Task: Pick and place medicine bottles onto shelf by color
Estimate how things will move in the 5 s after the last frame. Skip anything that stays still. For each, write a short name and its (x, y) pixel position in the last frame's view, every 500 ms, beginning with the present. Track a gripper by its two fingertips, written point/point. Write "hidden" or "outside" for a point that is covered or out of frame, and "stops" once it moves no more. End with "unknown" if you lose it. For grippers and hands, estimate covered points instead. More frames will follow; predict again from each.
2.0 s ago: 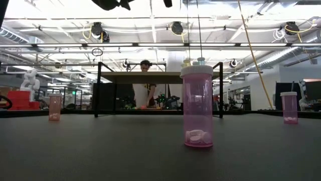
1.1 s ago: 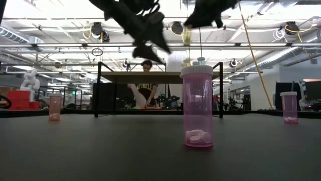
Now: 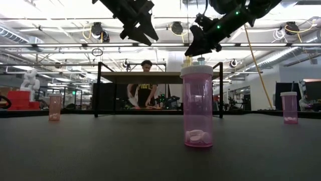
pink pill bottle: (289, 108) (289, 108) (289, 108) (289, 108) (289, 108) (289, 108) (289, 108) (289, 108) (289, 108) (287, 107) (275, 91)
left gripper: (151, 45)/(158, 40) (152, 43)/(159, 39) (152, 43)/(159, 39) (151, 44)/(159, 39) (152, 44)/(160, 38) (154, 43)/(161, 36) stops
right gripper: (185, 55)/(190, 57) (184, 58)/(190, 60) (183, 58)/(191, 60) (183, 54)/(191, 57) (193, 37)/(199, 42) (229, 34)/(234, 43) (275, 75)/(289, 75) (279, 90)/(296, 87) (280, 99)/(297, 99) (281, 99)/(288, 99) (269, 84)/(277, 84)

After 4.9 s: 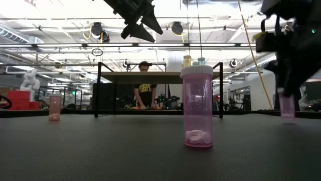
pink pill bottle: (286, 104) (231, 40) (181, 32) (173, 52) (173, 64) (173, 66) stops
left gripper: (155, 42)/(162, 34) (148, 43)/(156, 36) (129, 41)/(137, 37) (123, 44)/(131, 41) (122, 46)/(130, 43) (122, 45)/(130, 42) (123, 45)/(131, 41) (123, 45)/(131, 41) (124, 44)/(132, 40) (127, 42)/(135, 37) (141, 29)/(149, 19)
right gripper: (280, 96)/(287, 97) (226, 34)/(234, 33) (178, 25)/(182, 26) (171, 48)/(173, 50) (171, 62)/(173, 64) (170, 65)/(172, 66) (171, 66)/(173, 67) (171, 66)/(173, 67) (172, 59)/(174, 61) (180, 35)/(182, 38) (200, 22)/(202, 25)

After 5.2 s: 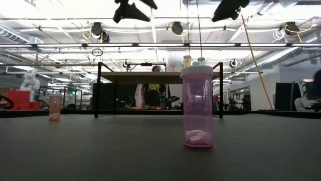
left gripper: (149, 21)/(157, 9) (157, 10)/(159, 7) (117, 17)/(119, 14) (102, 19)/(105, 16) (110, 16)/(113, 13) (123, 8)/(126, 4) (122, 13)/(125, 9) (121, 18)/(124, 14) (123, 20)/(122, 8) (125, 22)/(122, 1) (126, 22)/(124, 2)
right gripper: (212, 20)/(214, 22) (230, 4)/(233, 7) outside outside outside outside outside (170, 56)/(209, 40) (171, 65)/(214, 51) (170, 74)/(214, 64) (170, 75)/(214, 66)

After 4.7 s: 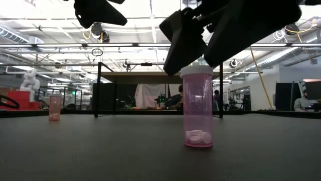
pink pill bottle: (198, 106) (198, 106) (198, 106) (197, 106) (197, 105) (194, 91) (189, 67) (181, 41) (174, 38) (174, 57) (174, 64)
left gripper: (126, 23)/(124, 2) (126, 22)/(123, 2) (126, 22)/(123, 2) (126, 22)/(123, 2) (126, 23)/(123, 3) (125, 25)/(121, 6) (123, 28)/(119, 10) (127, 35)/(127, 20) (137, 43)/(142, 33) (140, 47)/(146, 38) (140, 48)/(146, 41)
right gripper: (168, 74)/(210, 66) (172, 75)/(218, 65) (172, 80)/(212, 72) (184, 92)/(212, 88) (184, 91)/(209, 86) (177, 73)/(201, 65) (175, 52)/(191, 43) (173, 29)/(181, 23) (171, 31)/(175, 31) (170, 52)/(173, 53) (170, 59)/(173, 61)

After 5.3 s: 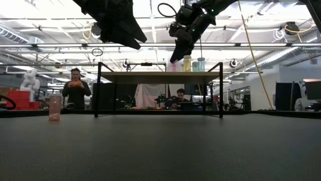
left gripper: (140, 48)/(146, 41) (140, 48)/(146, 41) (140, 48)/(146, 41) (140, 48)/(146, 41) (139, 43)/(142, 33) (113, 40)/(113, 24) outside outside outside outside outside
right gripper: (170, 61)/(174, 63) (170, 61)/(174, 63) (169, 54)/(173, 58) (172, 29)/(177, 33) outside outside outside (175, 7)/(182, 5) (174, 5)/(181, 4) (173, 4)/(180, 2) (168, 8)/(174, 6)

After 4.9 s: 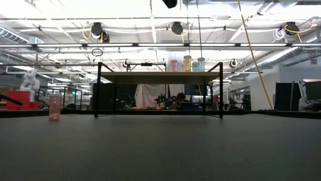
pink pill bottle: hidden hidden hidden hidden (24, 120) (25, 119) (26, 119) (27, 119) (82, 53) (118, 8) (123, 0)
left gripper: outside outside outside outside (61, 49)/(63, 41) (47, 75)/(50, 68) (34, 102)/(37, 95) (21, 128)/(24, 122) (80, 63)/(84, 52) (124, 16)/(125, 6) (136, 5)/(134, 0)
right gripper: (169, 8)/(176, 6) (163, 9)/(170, 7) (161, 10)/(168, 8) (158, 5)/(165, 3) (152, 5)/(158, 4) (140, 4)/(145, 2) (128, 4)/(133, 1) (116, 4)/(120, 0) (125, 10)/(128, 3) (131, 8)/(135, 2) (133, 0)/(137, 0)

